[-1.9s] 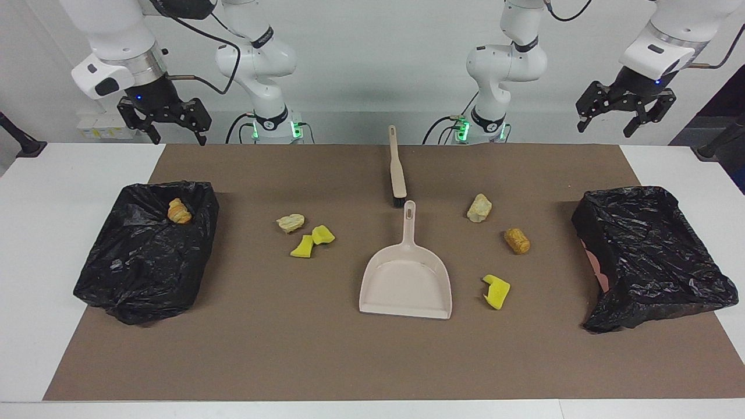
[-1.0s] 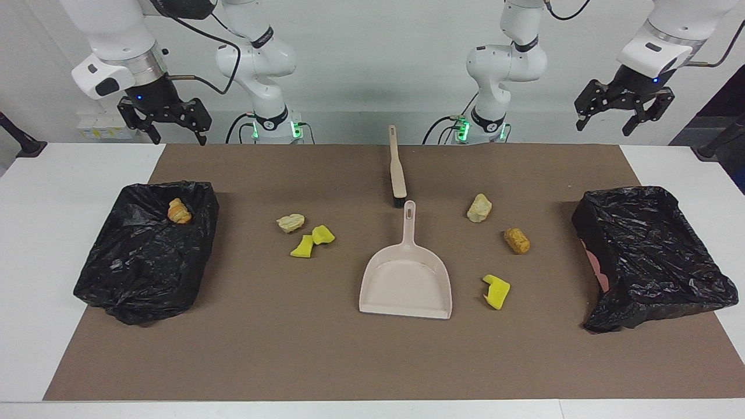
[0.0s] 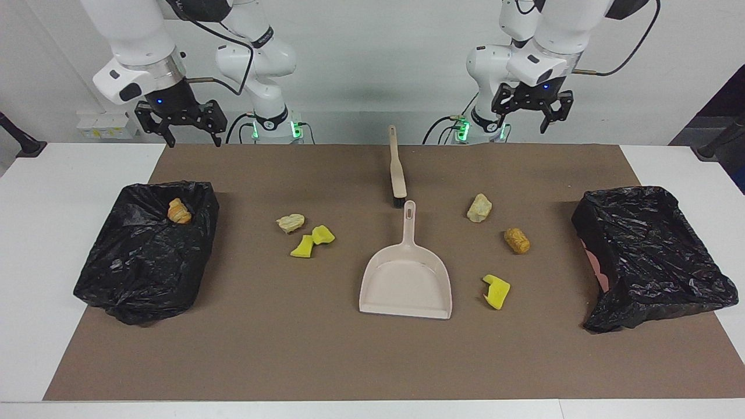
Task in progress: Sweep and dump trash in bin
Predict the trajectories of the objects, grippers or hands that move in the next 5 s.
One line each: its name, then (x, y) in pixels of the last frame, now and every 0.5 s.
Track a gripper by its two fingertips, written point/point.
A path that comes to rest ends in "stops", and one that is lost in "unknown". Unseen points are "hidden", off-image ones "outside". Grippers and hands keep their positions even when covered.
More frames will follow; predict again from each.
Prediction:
beige dustpan: (406, 275) (406, 275) (406, 275) (406, 275) (406, 275) (399, 274) (385, 274) (376, 272) (379, 260) (372, 239) (368, 233)
beige hand brush: (397, 171) (397, 171) (397, 171) (397, 171) hidden hidden hidden (402, 174) (440, 197) (500, 233) (548, 277)
robot's left gripper: (503, 125)/(542, 130) (444, 126)/(478, 131) (409, 132)/(439, 137) (385, 141)/(412, 145) (375, 147)/(401, 153) (377, 148)/(403, 153) (385, 148)/(402, 151) (393, 149)/(400, 150) (437, 169)/(445, 170) (499, 200)/(509, 201) (556, 244)/(567, 248)
robot's right gripper: (173, 145)/(216, 144) (230, 178)/(271, 176) (304, 207)/(341, 207) (357, 217)/(391, 221) (383, 225)/(413, 229) (395, 229)/(409, 231) (387, 229)/(398, 231) (350, 224)/(362, 221) (341, 223)/(351, 216) (328, 218)/(333, 209) (329, 218)/(331, 208)

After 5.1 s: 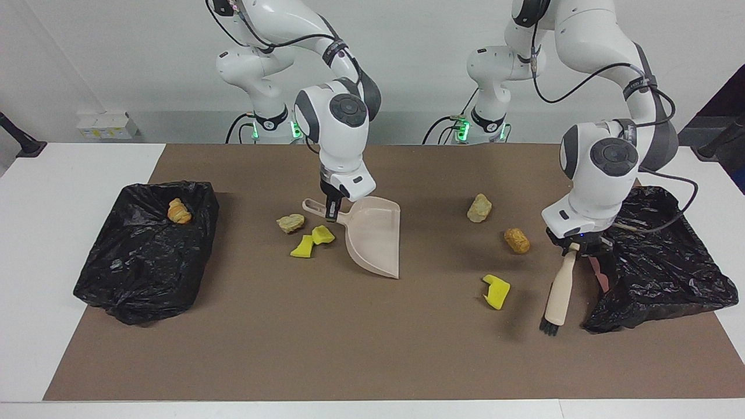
beige dustpan: (368, 233) (368, 233) (369, 232) (369, 232) (369, 232) (369, 232) (369, 232) (369, 232) (369, 232) (381, 230) (384, 229)
beige hand brush: (560, 290) (550, 299) (503, 268) (453, 242) (426, 222) (471, 208) (515, 209) (528, 213) (485, 219) (461, 213) (474, 192)
large yellow sponge piece: (496, 291) (496, 291) (478, 279) (429, 255) (393, 239) (381, 234) (381, 234) (381, 234) (381, 234) (392, 231) (395, 230)
brown bread roll: (517, 241) (517, 241) (517, 241) (517, 241) (517, 241) (517, 241) (517, 241) (517, 241) (478, 245) (442, 249) (431, 251)
robot's left gripper: (566, 254)/(577, 258) (562, 264)/(572, 268) (521, 237)/(529, 242) (456, 212)/(464, 215) (414, 192)/(423, 194) (467, 174)/(476, 174) (512, 175)/(520, 172) (506, 186)/(514, 183) (466, 198)/(474, 196) (439, 189)/(447, 187) (451, 160)/(458, 156)

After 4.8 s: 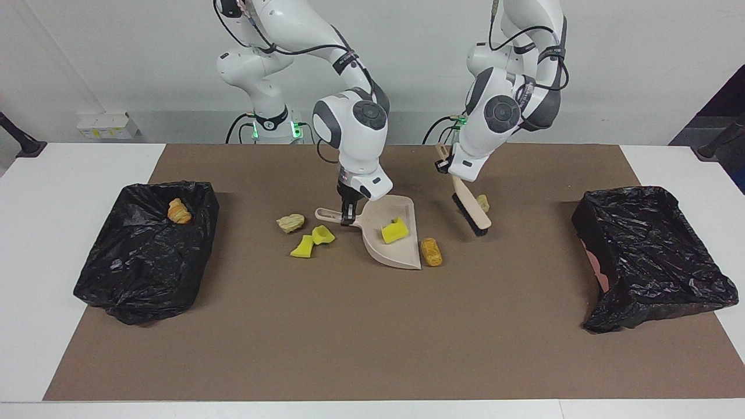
beige dustpan: (384, 229) (384, 229) (386, 228) (388, 228) (390, 228) (390, 228) (390, 229) (383, 235) (354, 238) (298, 242) (220, 240)
beige hand brush: (467, 198) (483, 184) (481, 191) (472, 219) (455, 230) (423, 225) (427, 221) (448, 218) (461, 211) (448, 196) (421, 174)
large yellow sponge piece: (395, 230) (395, 230) (397, 229) (399, 229) (399, 229) (392, 229) (384, 229) (374, 234) (343, 237) (285, 241) (208, 238)
brown bread roll: (431, 251) (432, 251) (432, 251) (433, 251) (434, 251) (409, 250) (403, 250) (395, 256) (362, 261) (300, 268) (217, 267)
pale bread chunk: (476, 207) (475, 208) (471, 211) (452, 223) (435, 226) (420, 221) (409, 226) (399, 234) (371, 237) (314, 243) (236, 242)
robot's left gripper: (445, 172)/(453, 169) (453, 161)/(459, 156) (453, 174)/(458, 169) (442, 204)/(447, 199) (432, 210)/(438, 207) (409, 199)/(417, 199) (404, 192)/(412, 192) (435, 186)/(444, 186) (450, 185)/(459, 184) (436, 167)/(445, 166) (414, 146)/(422, 145)
robot's right gripper: (345, 225)/(345, 217) (345, 225)/(345, 217) (346, 225)/(346, 216) (349, 225)/(349, 216) (349, 225)/(350, 217) (349, 225)/(350, 216) (350, 225)/(350, 216) (344, 228)/(344, 220) (307, 228)/(310, 219) (248, 229)/(253, 219) (163, 229)/(171, 219)

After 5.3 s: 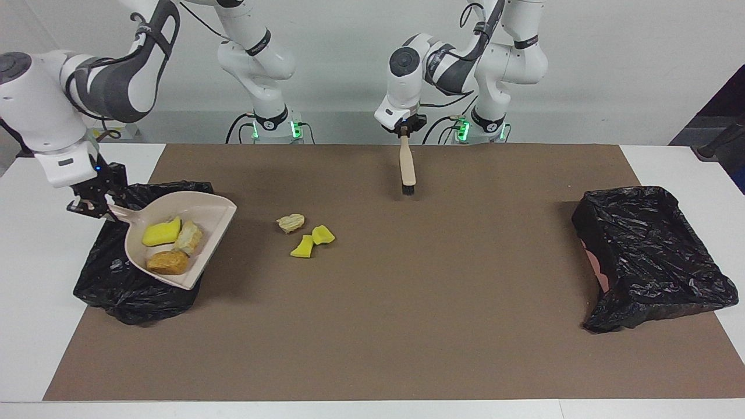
beige dustpan: (172, 235) (131, 224) (117, 220) (113, 216) (107, 209) (89, 198) (89, 197) (132, 205) (190, 216) (254, 228) (320, 241)
large yellow sponge piece: (162, 233) (116, 219) (106, 215) (116, 215) (125, 215) (113, 207) (134, 231) (138, 239) stops
brown bread roll: (168, 262) (123, 249) (114, 247) (125, 253) (150, 270) stops
pale bread chunk: (189, 237) (146, 226) (138, 226) (149, 230) (178, 241) (178, 241) (178, 241) hidden hidden (178, 241) (178, 241)
robot's left gripper: (398, 137)/(405, 136) (391, 135)/(399, 134) (392, 135)/(399, 134) (388, 135)/(403, 134) (402, 156)/(432, 156) (470, 178)/(505, 182) (527, 168)/(569, 173) (566, 144)/(611, 151) (577, 136)/(621, 142) stops
robot's right gripper: (112, 219)/(121, 209) (65, 201)/(75, 192) (50, 190)/(61, 181) (53, 181)/(63, 172) (52, 175)/(63, 166) (27, 154)/(39, 145) (29, 153)/(41, 144) (56, 162)/(67, 153) (131, 178)/(142, 170) (213, 180)/(226, 175) (304, 193)/(316, 191)

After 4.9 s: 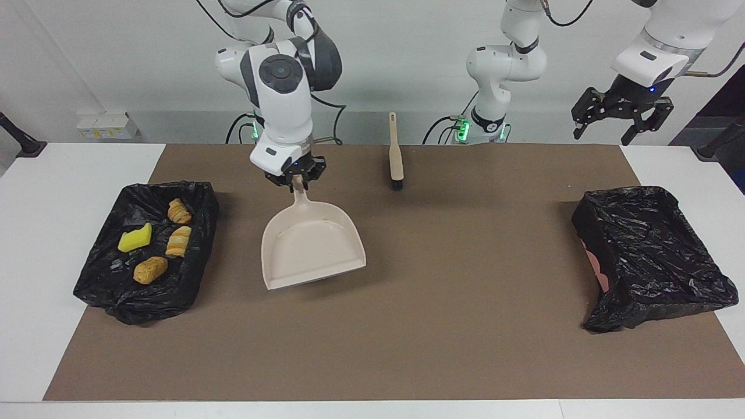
beige dustpan: (311, 240) (365, 247) (379, 265) stops
beige hand brush: (396, 156) (396, 156) hidden hidden (396, 156) (396, 156) (396, 156) (395, 156) (386, 156) (356, 160) (307, 185)
robot's left gripper: (580, 136)/(624, 142) (580, 136)/(624, 142) (580, 136)/(624, 141) (580, 136)/(624, 141) (580, 136)/(624, 141) (580, 136)/(624, 141) (555, 136)/(599, 144) (454, 177)/(493, 184) (396, 212)/(430, 217) (375, 214)/(406, 219) (373, 212)/(401, 218)
robot's right gripper: (290, 190)/(302, 188) (361, 200)/(372, 201) (375, 223)/(393, 225) (378, 197)/(410, 198) (388, 157)/(418, 160) (383, 136)/(411, 138) (380, 134)/(405, 136) (386, 134)/(398, 134) (386, 133)/(393, 133) (361, 130)/(368, 131) (310, 152)/(318, 154)

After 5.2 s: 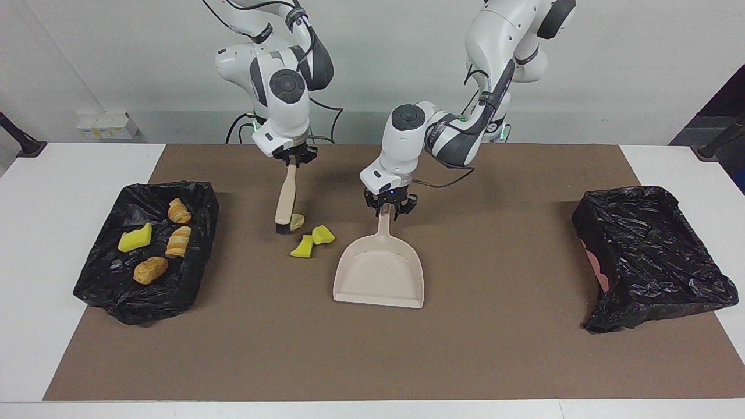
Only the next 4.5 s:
beige dustpan: (380, 265) (394, 264) (409, 261) (413, 247) (407, 232) (409, 230) (411, 229) (415, 229) (427, 228) (469, 228)
beige hand brush: (286, 196) (275, 208) (269, 217) (282, 217) (294, 215) (330, 213) (366, 209) (370, 201) (369, 189) (384, 173)
pale ridged bread chunk: (291, 222) (291, 222) (292, 222) (301, 222) (313, 224) (349, 224) (387, 221) (399, 219) (411, 218) (452, 216)
yellow sponge wedge: (303, 248) (303, 248) (303, 248) (303, 248) (307, 248) (343, 249) (385, 244) (400, 241) (412, 240) (455, 240)
small yellow sponge chunk: (322, 235) (322, 235) (322, 235) (323, 235) (325, 238) (359, 240) (401, 236) (414, 233) (426, 232) (470, 232)
robot's left gripper: (376, 215)/(395, 219) (395, 222)/(405, 225) (441, 216)/(449, 222) (457, 218)/(462, 227) (452, 212)/(455, 220) (454, 210)/(457, 219) (456, 210)/(459, 218) (462, 211)/(464, 220) (471, 214)/(473, 222) (524, 214)/(527, 224)
robot's right gripper: (290, 164)/(298, 165) (262, 182)/(271, 182) (264, 189)/(273, 188) (278, 188)/(286, 188) (293, 186)/(301, 186) (323, 189)/(331, 188) (366, 180)/(374, 178) (354, 173)/(363, 171) (360, 159)/(368, 159) (378, 146)/(386, 146)

